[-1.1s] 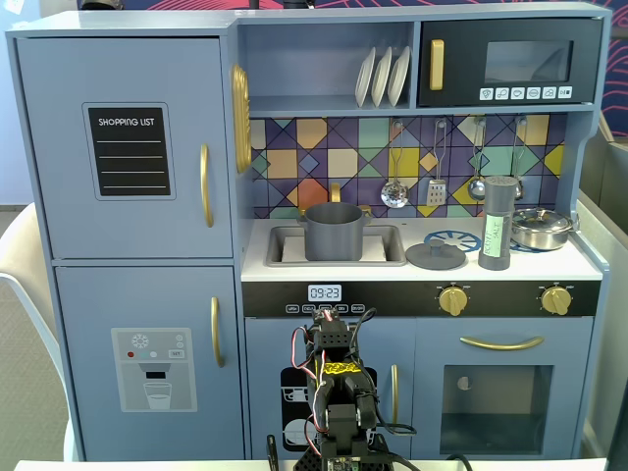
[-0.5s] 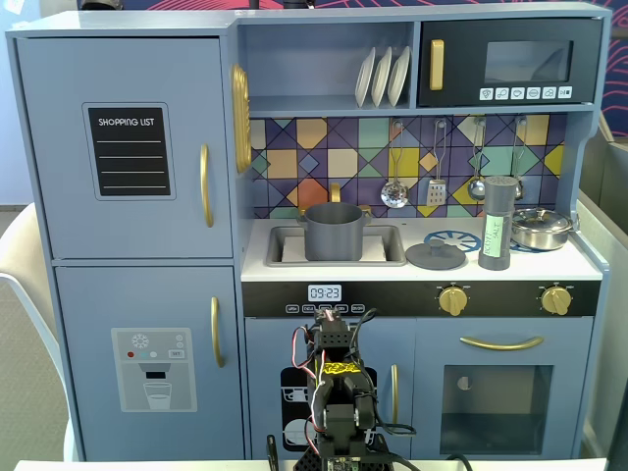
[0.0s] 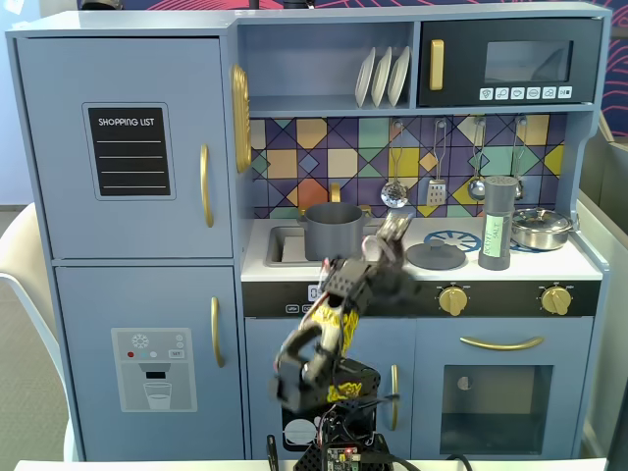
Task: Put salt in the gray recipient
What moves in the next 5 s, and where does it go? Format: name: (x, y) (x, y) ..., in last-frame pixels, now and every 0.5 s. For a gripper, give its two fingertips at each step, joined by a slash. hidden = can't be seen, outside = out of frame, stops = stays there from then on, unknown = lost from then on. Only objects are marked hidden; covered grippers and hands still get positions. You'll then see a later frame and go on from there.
gray salt shaker with green label: (498, 224) (498, 224) (498, 224) (499, 222) (496, 214) (423, 184) (349, 155) (316, 147) (309, 154) stops
black robot gripper: (409, 283)/(418, 287) (479, 227)/(491, 232) (488, 214)/(518, 220) (494, 214)/(531, 220) (489, 204)/(517, 209) (418, 183)/(440, 178) (347, 162)/(363, 147) (314, 158)/(330, 139) (305, 164)/(326, 148) (305, 166)/(326, 151) (309, 164)/(326, 145)

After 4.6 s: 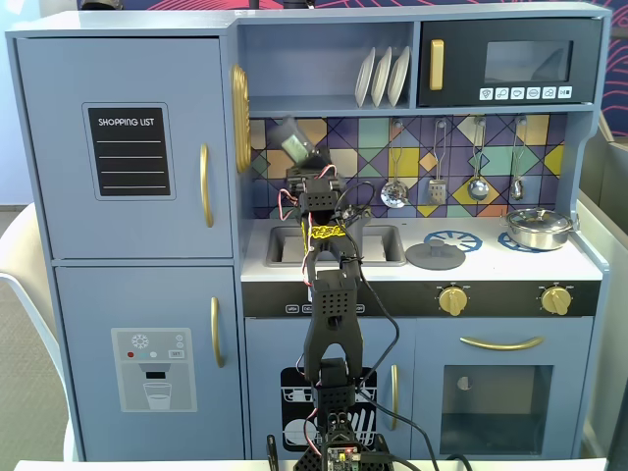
gray salt shaker with green label: (310, 158) (312, 154) (314, 150) (379, 170) (444, 189) (496, 208) (499, 222) stops
black robot gripper: (305, 167)/(327, 151) (310, 164)/(326, 143) (314, 161)/(326, 135) (376, 173)/(395, 157) (439, 185)/(464, 180) (489, 198)/(520, 200) (492, 211)/(522, 215) (493, 218)/(527, 223) (451, 238)/(479, 244) (371, 276)/(383, 280) (331, 334)/(338, 334)

